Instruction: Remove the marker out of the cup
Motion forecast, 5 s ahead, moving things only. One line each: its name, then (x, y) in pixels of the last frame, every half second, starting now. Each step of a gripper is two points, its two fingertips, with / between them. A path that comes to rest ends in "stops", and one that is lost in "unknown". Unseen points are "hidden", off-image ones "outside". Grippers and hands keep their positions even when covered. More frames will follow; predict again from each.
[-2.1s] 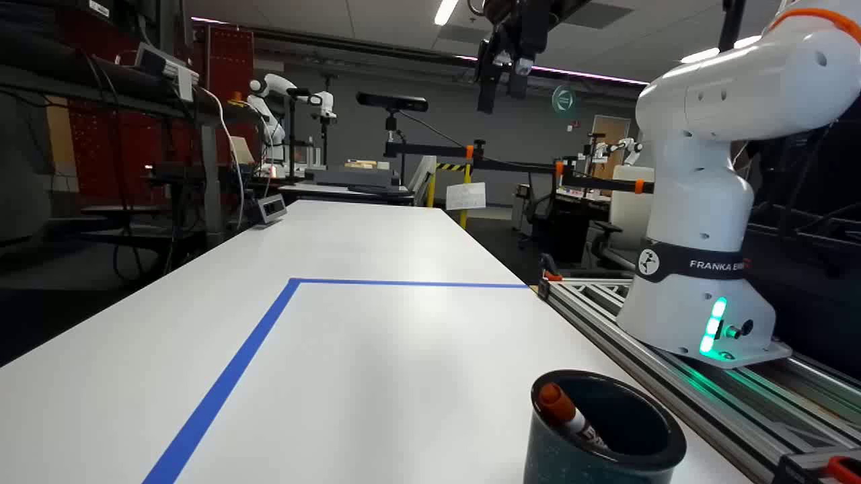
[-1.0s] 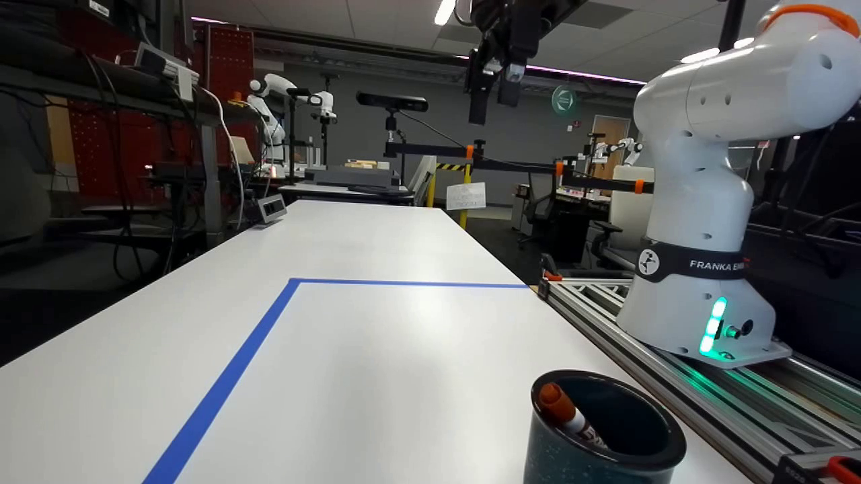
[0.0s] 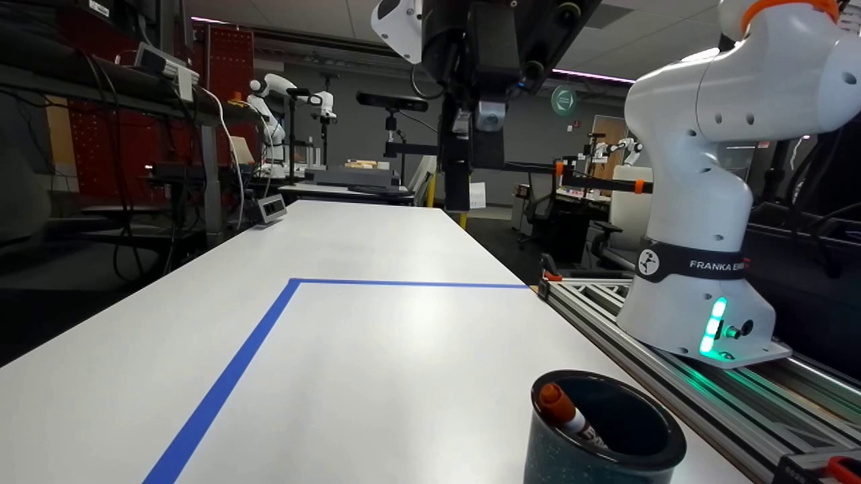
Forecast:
gripper: (459, 213)/(489, 177) (457, 234)/(491, 205) (471, 269)/(516, 256) (485, 295)/(538, 296) (501, 317)/(557, 332) (512, 325)/(563, 353) (537, 336)/(588, 381) (538, 338)/(595, 389) (534, 351)/(586, 400) (536, 369)/(574, 408) (532, 374)/(562, 408)

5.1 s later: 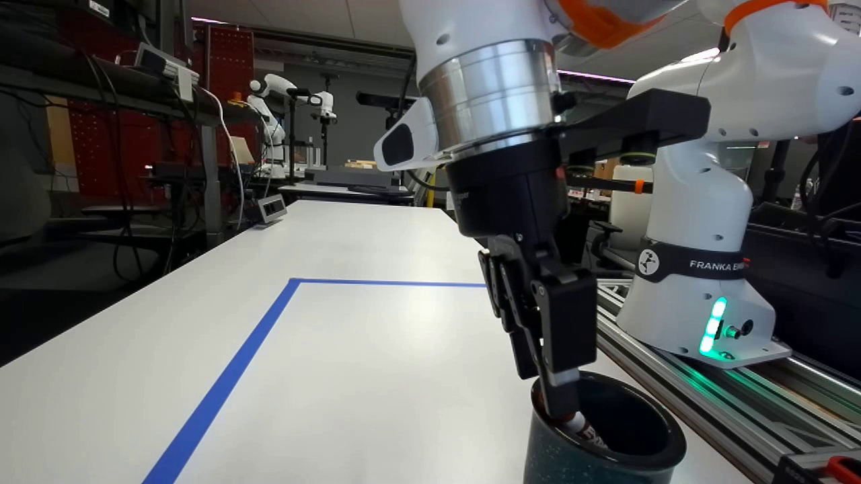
brown Expo marker: (589, 436) (589, 436) (590, 436) (592, 437) (591, 436) (569, 406) (540, 369) (472, 313) (440, 304) (441, 321) (451, 343)
gripper: (532, 375)/(563, 409) (538, 384)/(567, 417) (540, 390)/(560, 413) (539, 389)/(560, 413) (542, 395)/(553, 408) (534, 381)/(545, 393) (486, 308)/(493, 314) (430, 253)/(429, 253) (410, 256)/(403, 252) (416, 279)/(408, 276) (430, 306)/(422, 305)

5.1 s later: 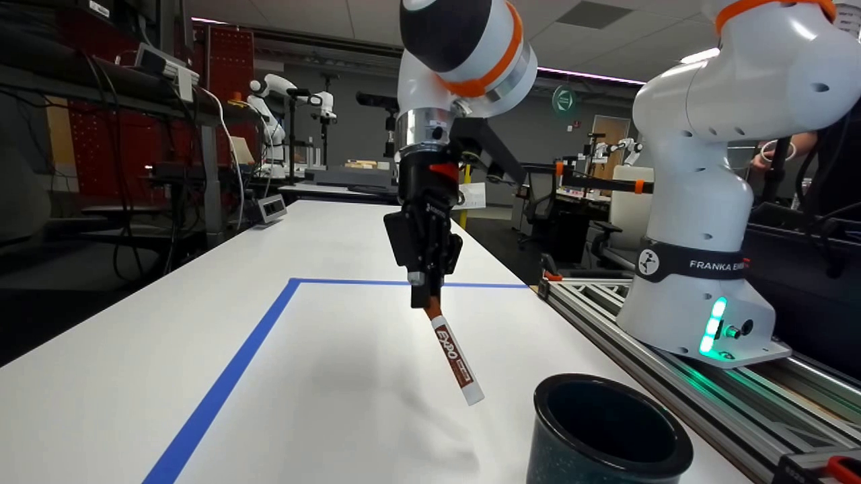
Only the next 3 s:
brown Expo marker: (453, 350) (458, 360) (461, 368) (465, 372) (455, 390) (441, 400) (441, 399)
gripper: (433, 310)/(424, 310) (436, 322)/(428, 322) (440, 331)/(432, 332) (440, 336)/(432, 337) (449, 334)/(423, 338) (440, 318)/(405, 323) (422, 286)/(406, 302)

